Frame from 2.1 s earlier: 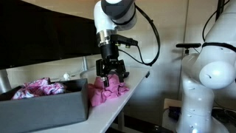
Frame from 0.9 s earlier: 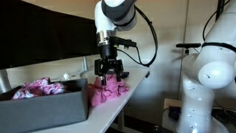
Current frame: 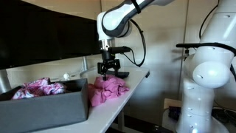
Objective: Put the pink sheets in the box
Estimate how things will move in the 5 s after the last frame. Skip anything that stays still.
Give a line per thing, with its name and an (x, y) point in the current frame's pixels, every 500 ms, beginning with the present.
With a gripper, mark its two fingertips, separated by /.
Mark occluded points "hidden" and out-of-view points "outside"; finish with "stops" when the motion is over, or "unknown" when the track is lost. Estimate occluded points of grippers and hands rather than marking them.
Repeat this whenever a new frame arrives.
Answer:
pink sheet: (107, 90) (107, 90) (107, 91) (107, 92) (105, 90) (101, 86) (91, 78) (73, 62) (54, 46) (28, 49) (16, 63)
gripper: (117, 77)/(106, 81) (113, 74)/(102, 79) (115, 83)/(106, 89) (114, 88)/(107, 92) (109, 89)/(107, 90) (103, 87)/(101, 88) (95, 73)/(93, 74) (81, 53)/(78, 54) (56, 30)/(52, 29) (14, 9)/(7, 7) outside

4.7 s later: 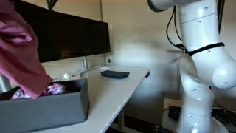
pink sheet: (18, 54) (15, 67) (19, 84) (28, 94) (43, 89) (57, 83) (57, 79) (57, 75) (56, 71) (56, 79) (55, 83)
grey fabric box: (44, 106) (44, 106) (44, 106) (44, 106) (47, 103) (50, 101) (50, 100) stops
gripper: (1, 9)/outside outside outside (8, 83)/(1, 82) (58, 79)/(53, 79) (76, 73)/(72, 73) (70, 70)/(66, 70) (60, 52)/(56, 51) (64, 54)/(60, 53) (66, 72)/(63, 72) (67, 90)/(64, 90)

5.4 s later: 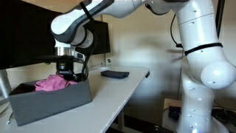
pink sheet: (54, 85) (51, 86) (44, 89) (40, 90) (41, 90) (41, 90) (42, 90) (42, 90) (42, 90) (43, 90) (46, 89)
grey fabric box: (50, 99) (46, 101) (42, 105) stops
gripper: (67, 96)/(64, 96) (67, 98)/(62, 98) (70, 100)/(54, 101) (71, 96)/(47, 100) (65, 88)/(40, 91) (51, 76)/(20, 77) (36, 73)/outside (39, 78)/outside (45, 87)/(7, 92) (51, 94)/(37, 96) (51, 94)/(50, 94)

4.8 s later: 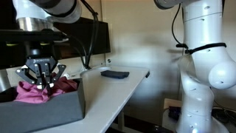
pink sheet: (45, 90) (47, 88) (47, 86) (46, 83) (50, 84) (48, 85) (46, 85) (45, 85) stops
grey fabric box: (40, 106) (40, 105) (40, 104) (41, 103) (42, 102) (42, 102) (40, 102) (39, 103) stops
gripper: (50, 95)/(47, 95) (54, 92)/(53, 92) (53, 87)/(52, 87) (52, 76)/(51, 76) (67, 85)/(67, 85) (70, 90)/(70, 90) (72, 90)/(67, 90) (73, 88)/(58, 89) (66, 80)/(40, 81) (58, 70)/(30, 68) (57, 64)/(29, 61)

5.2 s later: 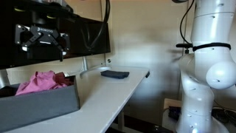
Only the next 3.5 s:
gripper: (60, 61)/(32, 58) (75, 58)/(49, 55) (99, 57)/(78, 55) (116, 55)/(98, 55) (123, 53)/(108, 53) (127, 53)/(112, 53) stops

